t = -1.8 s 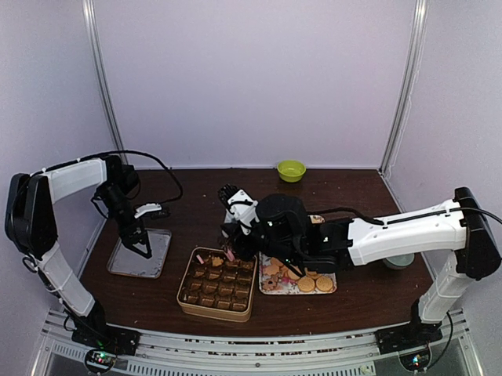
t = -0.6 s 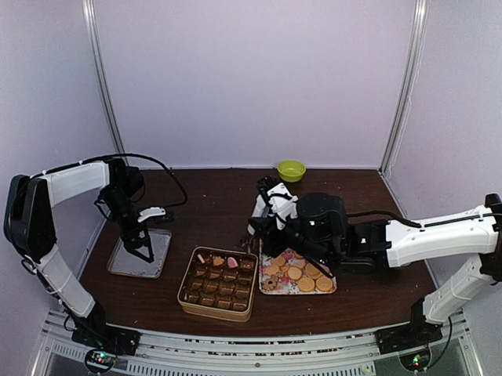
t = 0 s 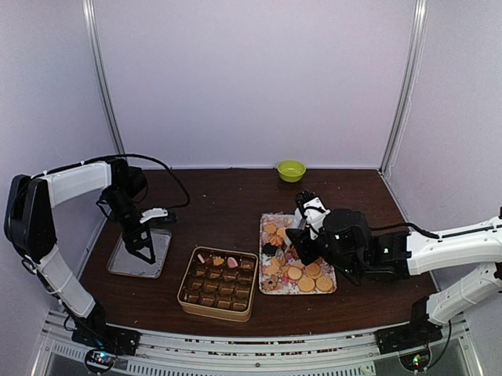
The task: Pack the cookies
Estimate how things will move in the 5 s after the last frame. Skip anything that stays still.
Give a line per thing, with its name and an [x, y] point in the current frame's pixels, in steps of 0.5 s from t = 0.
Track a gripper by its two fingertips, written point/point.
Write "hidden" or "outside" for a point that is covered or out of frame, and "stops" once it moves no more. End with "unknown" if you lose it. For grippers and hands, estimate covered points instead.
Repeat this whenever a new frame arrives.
white tongs with black tips: [297, 232] [302, 237] [301, 243] [301, 236] [302, 237] [300, 242] [284, 234] [264, 223] [252, 224] [250, 224] [280, 225]
round tan biscuit: [295, 273] [295, 273] [294, 275] [295, 278] [294, 277] [295, 274] [279, 267] [258, 257] [249, 259] [246, 264] [245, 266]
robot's right gripper: [287, 231]/[299, 225] [294, 236]/[306, 229] [294, 243]/[303, 238] [293, 237]/[301, 232] [294, 235]/[303, 229] [291, 243]/[299, 238] [293, 239]/[299, 235] [264, 212]/[270, 208] [244, 223]/[250, 219] [241, 223]/[251, 216] [268, 216]/[279, 209]

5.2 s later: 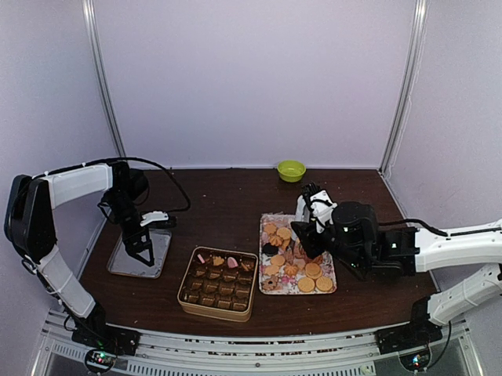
white tongs with black tips: [301, 226] [316, 232] [326, 228] [323, 235] [323, 235] [307, 222] [259, 215] [198, 232] [190, 235] [192, 232] [210, 230]
round tan biscuit: [312, 269] [312, 269] [312, 269] [313, 269] [313, 268] [294, 258] [249, 254] [202, 267] [197, 270] stops
robot's right gripper: [293, 224]/[304, 218] [307, 230]/[321, 224] [320, 223]/[333, 217] [316, 234]/[328, 228] [316, 235]/[326, 231] [314, 224]/[324, 220] [231, 213]/[241, 206] [184, 230]/[193, 221] [181, 234]/[189, 225] [182, 232]/[193, 221] [199, 229]/[209, 220]

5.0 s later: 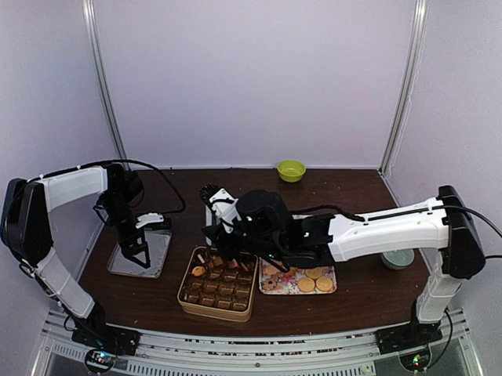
white tongs with black tips: [212, 230] [303, 223] [320, 230] [325, 231] [325, 233] [323, 228] [328, 219] [324, 219] [328, 223] [320, 213] [265, 209]
orange swirl cookie: hidden [314, 257] [315, 257] [316, 258] [317, 258] [317, 258] [317, 258] [317, 258] [318, 258] [306, 249] [257, 247]
robot's right gripper: [204, 228]/[214, 219] [294, 221]/[306, 215] [311, 227]/[324, 222] [322, 230]/[335, 225] [316, 232]/[330, 227] [314, 229]/[327, 224] [321, 214]/[335, 210] [315, 215]/[328, 212] [323, 222]/[332, 219] [320, 208]/[329, 205] [250, 206]/[260, 199]

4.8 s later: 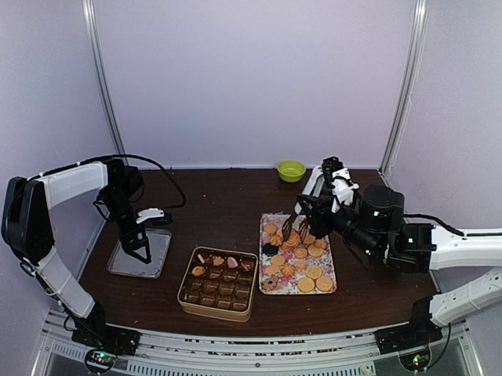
white tongs with black tips: [307, 201] [215, 219] [197, 239] [199, 233] [201, 230] [235, 224] [279, 233] [291, 229] [291, 229] [292, 232] [294, 238]
orange swirl cookie: [292, 239] [217, 256] [206, 272] [210, 270] [213, 272] stops
robot's right gripper: [298, 197]/[308, 193] [203, 217]/[212, 209] [188, 238]/[196, 229] [190, 233]/[200, 223] [192, 229]/[202, 220] [222, 224]/[232, 217] [277, 232]/[290, 225] [281, 228]/[294, 222] [286, 223]/[298, 218] [282, 231]/[293, 226] [285, 235]/[297, 229]

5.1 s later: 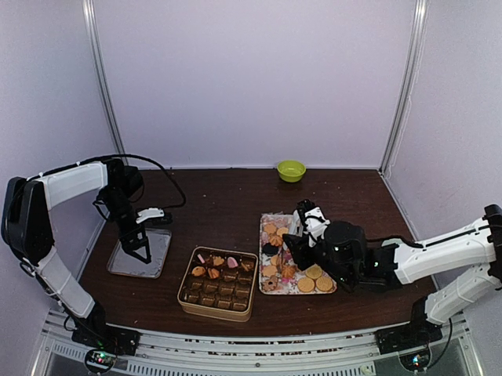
white tongs with black tips: [294, 239] [297, 244] [297, 244] [286, 224] [253, 228] [223, 239] [227, 235] [229, 234] [228, 234] [224, 233] [216, 229]
orange flower-shaped cookie: [288, 271] [290, 272] [290, 272] [280, 253] [252, 258] [225, 270] [227, 272] stops
robot's right gripper: [284, 237]/[297, 230] [285, 243]/[298, 236] [284, 242]/[294, 237] [280, 225]/[290, 218] [226, 231]/[235, 223] [212, 239]/[221, 230] [212, 238]/[225, 227] [221, 230]/[231, 221] [218, 233]/[226, 227] [216, 242]/[222, 236] [207, 231]/[216, 223]

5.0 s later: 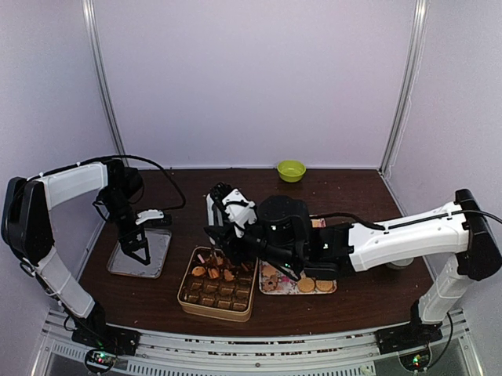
white tongs with black tips: [215, 229] [201, 234] [197, 233] [197, 237] [197, 237] [196, 237] [197, 235] [201, 231] stops
robot's right gripper: [205, 229]/[214, 221] [191, 235]/[199, 227] [189, 233]/[196, 226] [190, 237]/[198, 229] [190, 238]/[199, 230] [190, 236]/[197, 231] [193, 233]/[198, 228] [197, 228]/[205, 222] [194, 228]/[202, 222] [195, 230]/[202, 224] [196, 232]/[204, 226]

